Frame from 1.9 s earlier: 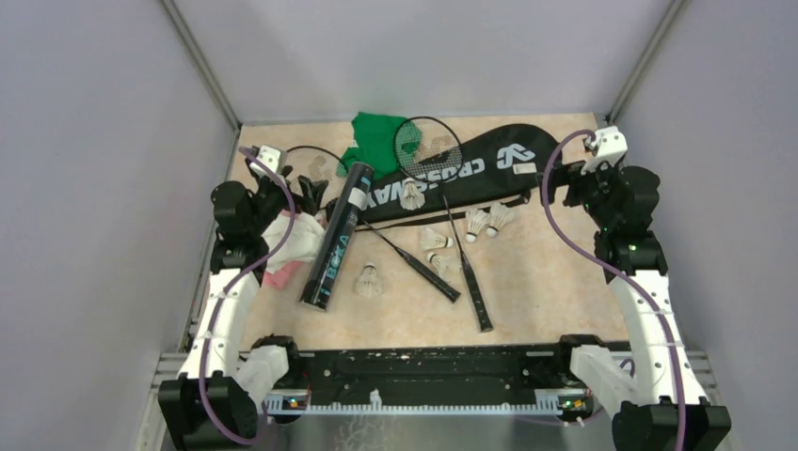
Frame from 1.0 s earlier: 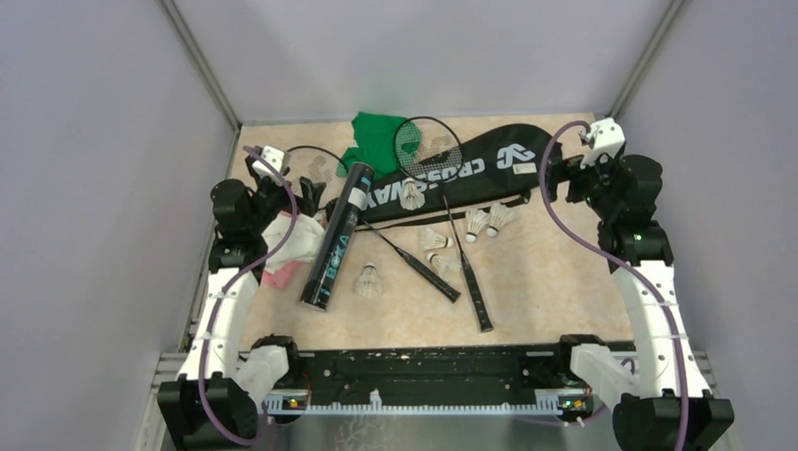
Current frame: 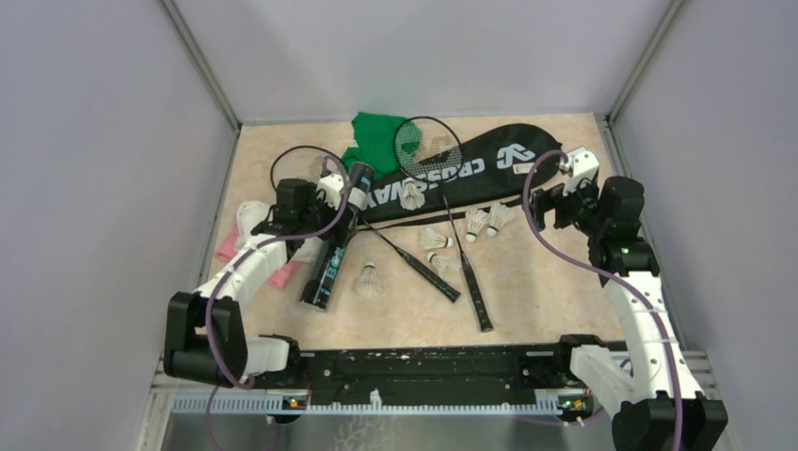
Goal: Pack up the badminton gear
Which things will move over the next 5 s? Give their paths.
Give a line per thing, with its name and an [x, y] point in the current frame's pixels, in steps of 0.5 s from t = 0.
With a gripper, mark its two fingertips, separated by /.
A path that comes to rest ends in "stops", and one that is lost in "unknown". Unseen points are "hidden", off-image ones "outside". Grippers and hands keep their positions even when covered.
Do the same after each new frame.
black shuttlecock tube: [338, 237] [338, 237] [339, 236] [347, 234] [375, 219] [399, 233] [406, 244] [407, 244] [444, 215] [464, 176] [449, 162]
robot's left gripper: [330, 216]/[356, 232] [327, 227]/[353, 243] [324, 241]/[346, 260] [330, 238]/[347, 257] [354, 206]/[363, 232] [384, 221]/[384, 250] [391, 229]/[389, 258] [393, 229]/[392, 257] [388, 188]/[397, 229] [357, 133]/[388, 156] [387, 156]/[402, 162]
robot's right gripper: [524, 205]/[559, 188] [523, 207]/[558, 191] [521, 208]/[555, 192] [519, 209]/[553, 192] [480, 195]/[501, 161] [443, 232]/[448, 195] [445, 257]/[443, 225] [440, 256]/[439, 234] [466, 239]/[474, 216] [482, 209]/[499, 191] [467, 196]/[480, 180]

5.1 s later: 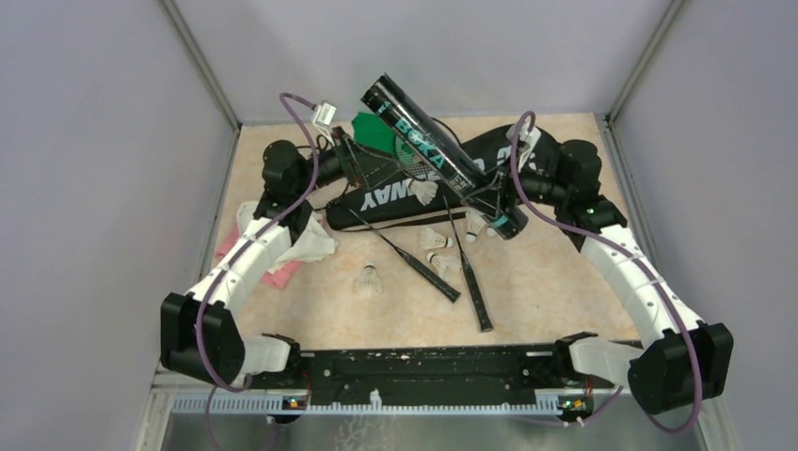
black shuttlecock tube: [445, 158] [438, 172] [430, 185] [426, 196] [426, 199] [430, 197] [448, 191] [473, 210] [478, 228] [473, 241] [473, 243]
robot's left gripper: [392, 155]/[403, 162] [400, 144]/[403, 154] [401, 147]/[402, 156] [407, 164]/[410, 174] [409, 167]/[413, 179] [410, 170]/[414, 182] [408, 169]/[415, 187] [383, 159]/[399, 183] [378, 177]/[387, 213] [385, 187]/[395, 217] [386, 188]/[398, 215]
robot's right gripper: [462, 197]/[474, 181] [447, 209]/[453, 192] [447, 221]/[452, 203] [420, 207]/[432, 175] [410, 220]/[419, 194] [413, 222]/[423, 192] [426, 216]/[435, 193] [469, 223]/[481, 199] [466, 254]/[472, 228] [463, 263]/[467, 237] [463, 263]/[467, 237]

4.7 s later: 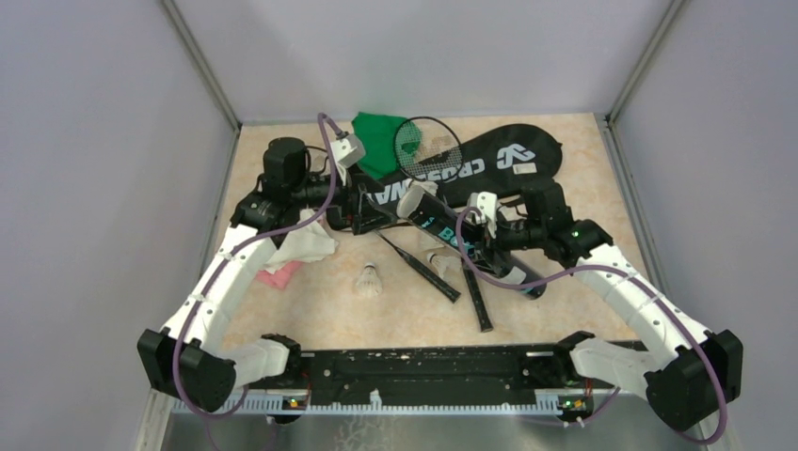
black shuttlecock tube: [473, 242] [473, 243] [475, 246] [478, 249] [480, 250] [480, 252] [480, 253] [483, 252] [485, 251] [488, 250] [492, 246]
robot's left gripper: [385, 190]/[397, 217] [386, 187]/[397, 215] [394, 200]/[396, 231] [408, 219]/[407, 238] [394, 202]/[399, 238] [410, 216]/[410, 237] [417, 225]/[416, 238] [418, 234]/[418, 234] [417, 249]/[417, 249] [414, 257]/[414, 257] [397, 251]/[397, 251]
robot's right gripper: [463, 263]/[467, 237] [463, 263]/[467, 237] [466, 267]/[469, 240] [471, 272]/[472, 245] [472, 270]/[475, 245] [471, 271]/[474, 246] [471, 272]/[474, 246] [473, 270]/[476, 245] [479, 267]/[481, 240] [488, 263]/[490, 236] [491, 260]/[497, 234]

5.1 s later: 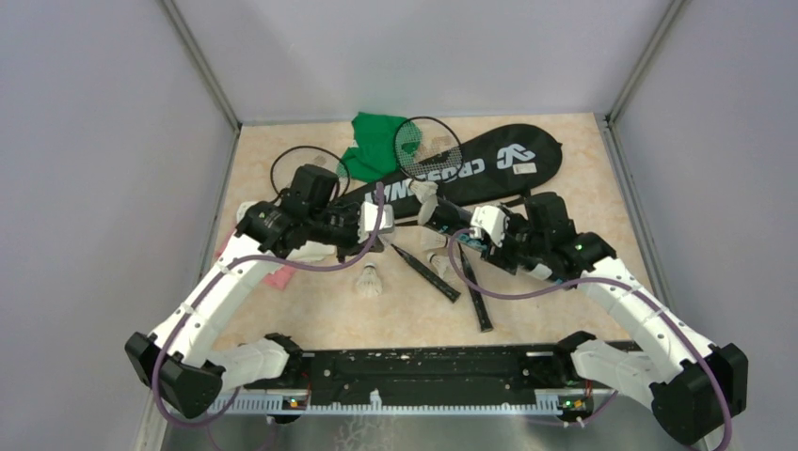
black shuttlecock tube: [494, 243] [494, 234] [494, 233] [494, 233] [496, 239] [496, 239] [492, 244] [488, 252] [480, 262] stops
white feather shuttlecock: [368, 280] [368, 280] [368, 280] [368, 280] [368, 280] [370, 277] [372, 266] [373, 242] [388, 246] [398, 247] [407, 241]
robot's left gripper: [383, 249]/[383, 249] [334, 298]/[334, 298] [328, 295]/[329, 301] [345, 263]/[353, 295] [358, 258]/[367, 286] [363, 267]/[367, 284] [360, 269]/[360, 269] [364, 233]/[364, 233] [382, 237]/[382, 237] [395, 239]/[395, 239] [402, 226]/[405, 247]
robot's right gripper: [490, 257]/[498, 231] [482, 246]/[494, 223] [481, 245]/[494, 222] [481, 245]/[494, 223] [484, 251]/[497, 229] [484, 251]/[497, 229] [481, 254]/[493, 231] [485, 268]/[490, 242] [478, 280]/[478, 253] [470, 279]/[470, 252] [468, 275]/[469, 249]

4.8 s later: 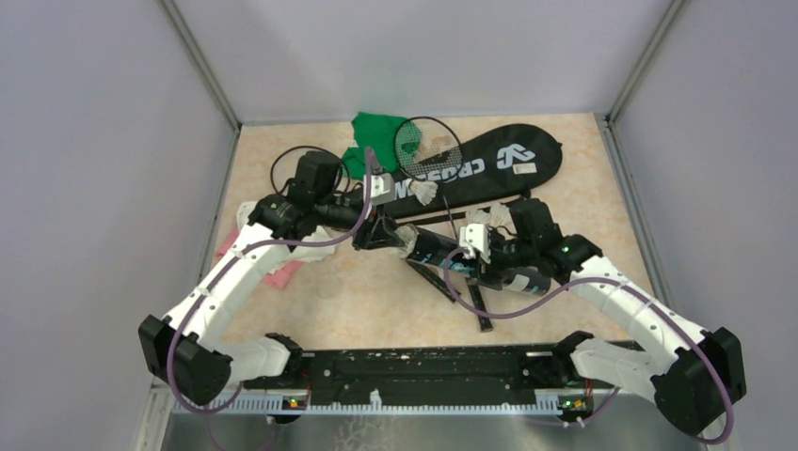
black shuttlecock tube: [475, 260] [475, 260] [475, 260] [479, 257] [495, 243] [519, 225] [528, 218] [532, 216] [527, 218] [521, 220] [498, 235]
white feather shuttlecock: [423, 191] [423, 191] [423, 191] [423, 191] [423, 191] [423, 191] hidden hidden hidden [403, 182] [375, 173]
robot's left gripper: [403, 234]/[404, 243] [394, 213]/[400, 243] [399, 206]/[407, 241] [413, 210]/[417, 245] [384, 186]/[398, 226] [379, 179]/[401, 206] [404, 176]/[422, 196] [418, 174]/[431, 189] [417, 184]/[417, 184] [398, 181]/[398, 181] [370, 164]/[370, 164]
robot's right gripper: [468, 279]/[469, 252] [468, 275]/[471, 248] [467, 278]/[469, 250] [468, 275]/[470, 248] [482, 258]/[491, 234] [501, 229]/[519, 212] [514, 221]/[536, 206] [516, 220]/[537, 205] [514, 223]/[534, 207] [507, 228]/[524, 210] [487, 250]/[494, 227]

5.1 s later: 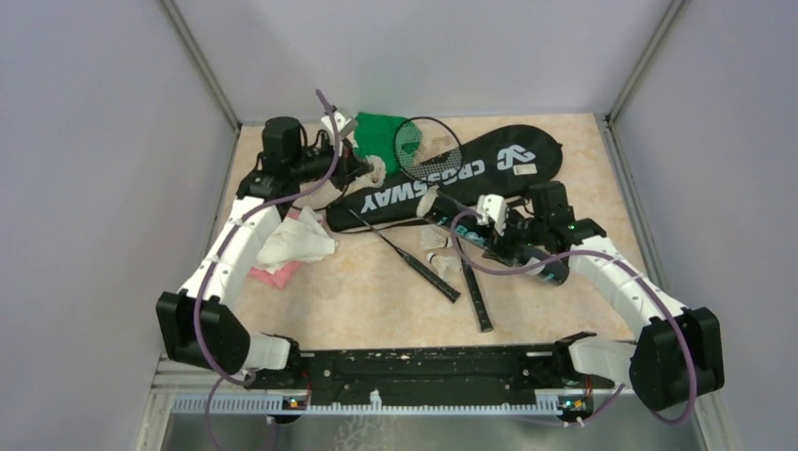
black shuttlecock tube: [494, 237] [482, 241] [470, 244] [473, 244] [474, 245] [470, 248] [468, 248] [467, 247] [466, 246] stops
white feather shuttlecock: [372, 172] [382, 195] [393, 217] [394, 213] [394, 213] [390, 222] [391, 224] [394, 222] [393, 217] [393, 214] [397, 206]
robot's left gripper: [373, 167]/[373, 167] [389, 204]/[389, 204] [400, 205]/[400, 205] [405, 203]/[405, 221] [400, 199]/[403, 224] [395, 188]/[398, 211] [394, 187]/[395, 210] [381, 172]/[384, 201] [386, 193]/[383, 223] [401, 212]/[398, 241] [415, 224]/[409, 255]
robot's right gripper: [484, 252]/[490, 229] [466, 261]/[468, 235] [461, 263]/[462, 237] [460, 262]/[463, 237] [461, 259]/[465, 234] [459, 265]/[460, 239] [456, 267]/[456, 241] [456, 266]/[457, 240] [455, 264]/[457, 239] [454, 260]/[456, 235] [453, 258]/[456, 234]

